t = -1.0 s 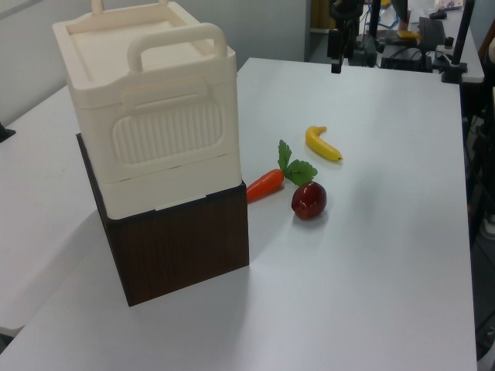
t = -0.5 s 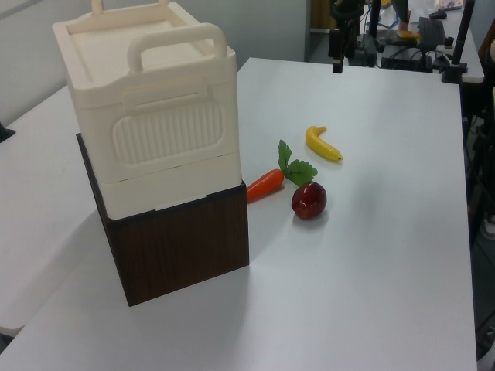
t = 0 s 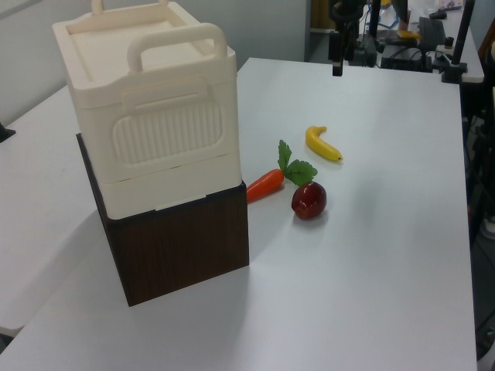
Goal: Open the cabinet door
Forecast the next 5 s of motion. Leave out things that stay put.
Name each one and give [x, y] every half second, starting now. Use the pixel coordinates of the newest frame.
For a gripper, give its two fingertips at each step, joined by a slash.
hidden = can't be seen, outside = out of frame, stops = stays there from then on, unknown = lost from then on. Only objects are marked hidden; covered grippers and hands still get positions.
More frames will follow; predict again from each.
cream cabinet door: hidden hidden hidden hidden hidden hidden hidden hidden hidden [221, 89] [232, 84]
gripper: [351, 61]/[340, 75] [324, 67]/[317, 83] [287, 65]/[292, 83] [261, 78]/[270, 97] [241, 90]/[251, 110] [234, 107]/[239, 117] [235, 110]/[238, 116] [236, 112]/[237, 115] [238, 112]/[239, 115] [253, 107]/[254, 110] [275, 101]/[277, 108]

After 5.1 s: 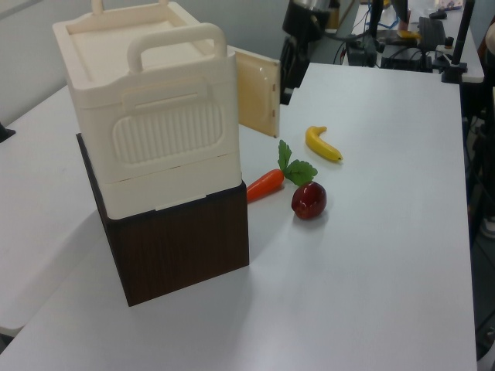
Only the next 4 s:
cream cabinet door: [234, 83] [242, 78] [244, 77] [244, 77] [245, 75] [246, 69] [243, 62] [240, 58] [238, 56]
gripper: [278, 97]/[281, 106] [300, 38]/[302, 51] [306, 20]/[308, 33] [288, 52]/[287, 64] [282, 83]/[277, 96] [287, 83]/[278, 96] [308, 79]/[297, 94] [325, 74]/[311, 89] [345, 68]/[332, 85]

